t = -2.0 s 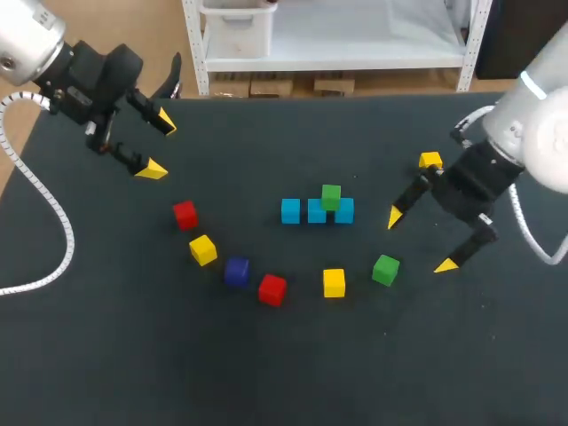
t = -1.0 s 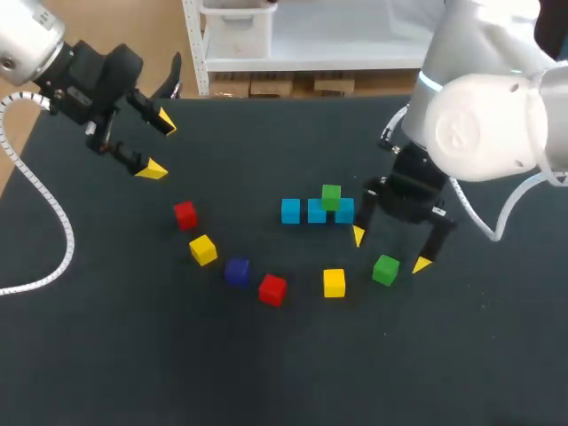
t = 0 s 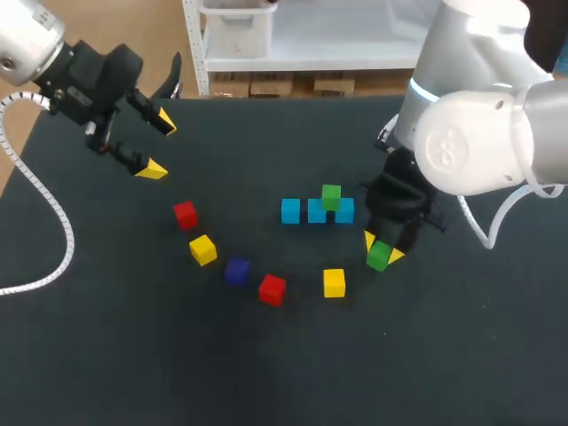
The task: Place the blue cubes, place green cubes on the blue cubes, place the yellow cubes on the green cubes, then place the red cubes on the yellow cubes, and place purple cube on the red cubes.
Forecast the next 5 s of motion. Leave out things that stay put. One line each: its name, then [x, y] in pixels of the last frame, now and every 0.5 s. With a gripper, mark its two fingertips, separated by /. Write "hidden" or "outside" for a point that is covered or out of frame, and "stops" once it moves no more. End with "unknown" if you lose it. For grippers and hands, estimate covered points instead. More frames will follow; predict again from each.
green cube: [379, 256] [346, 229] [313, 245] [296, 252] [291, 254] [287, 256] stops
robot's right gripper: [387, 259]/[372, 249] [353, 234]/[343, 220] [314, 252]/[311, 236] [300, 263]/[299, 247] [299, 265]/[297, 250] [292, 263]/[290, 247] [293, 268]/[291, 239] [318, 251]/[318, 205] [389, 247]/[397, 200] [451, 248]/[465, 202] [463, 233]/[472, 188]

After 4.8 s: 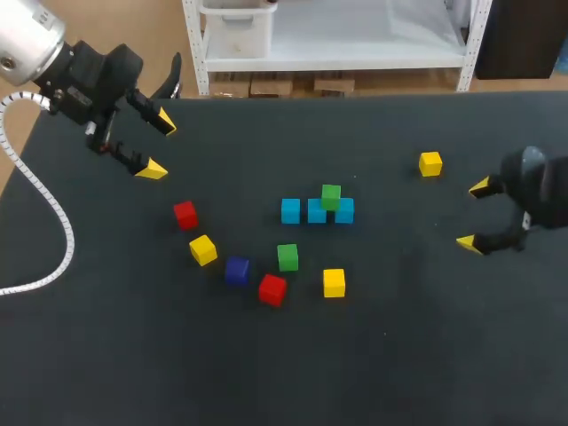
robot's left gripper: [171, 132]/[162, 173] [171, 132]/[162, 173] [171, 132]/[162, 173] [171, 132]/[162, 173] [171, 132]/[162, 173] [175, 146]/[165, 187] [214, 163]/[217, 204] [256, 189]/[264, 234] [273, 206]/[280, 251] [283, 228]/[286, 250] [282, 232]/[285, 259]
robot's right gripper: [463, 240]/[474, 195] [465, 227]/[467, 181] [463, 227]/[457, 183] stops

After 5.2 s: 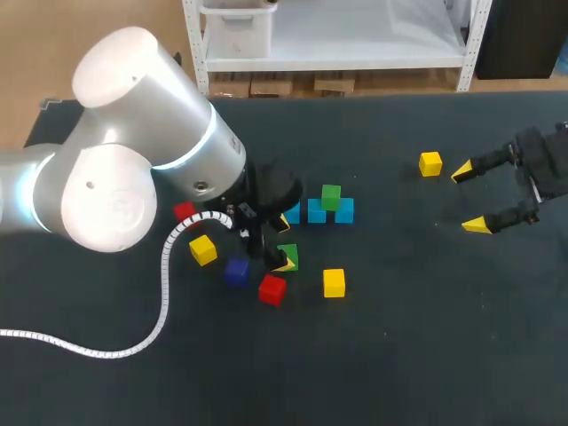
green cube: [288, 257] [288, 257] [286, 255] [279, 243] [267, 212] [270, 187] [284, 186] [297, 192] [303, 195] stops
robot's left gripper: [284, 229]/[288, 263] [283, 236]/[287, 266] [285, 244]/[288, 272] [283, 241]/[285, 255] [258, 199]/[259, 214] [267, 175]/[266, 189] [287, 174]/[286, 187] [297, 184]/[296, 197] [304, 186]/[303, 198] stops

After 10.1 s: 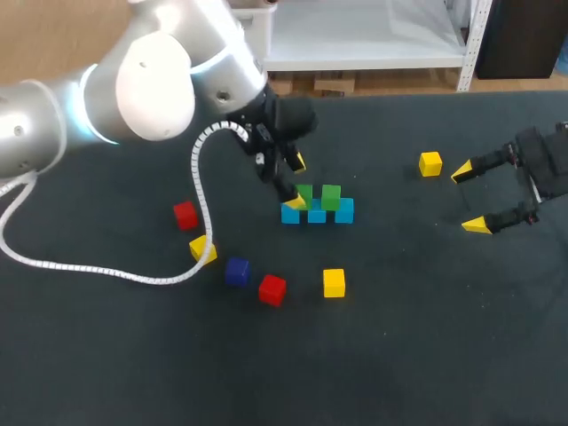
robot's left gripper: [300, 171]/[299, 203] [257, 151]/[259, 186] [214, 161]/[208, 200] [181, 163]/[159, 206] [160, 163]/[136, 205] [140, 158]/[121, 200] stops
robot's right gripper: [464, 224]/[455, 180] [464, 224]/[455, 180] [464, 224]/[455, 180] [464, 224]/[455, 180] [464, 224]/[455, 180] [464, 224]/[455, 180] [450, 222]/[434, 177] [387, 258]/[379, 211] [353, 288]/[348, 241] [340, 296]/[336, 249] [340, 291]/[337, 262]

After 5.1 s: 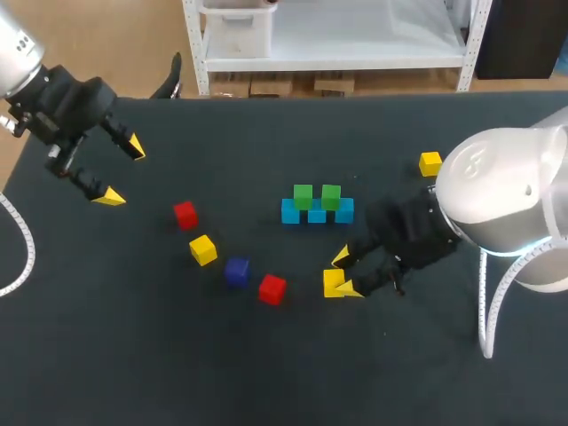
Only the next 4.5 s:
yellow cube: [334, 283] [334, 261] [335, 219] [329, 192] [324, 185] [322, 184] stops
robot's right gripper: [339, 290]/[337, 265] [338, 273]/[336, 257] [339, 222]/[340, 207] [333, 195]/[332, 180] [328, 187]/[328, 173] [325, 188]/[325, 173] stops

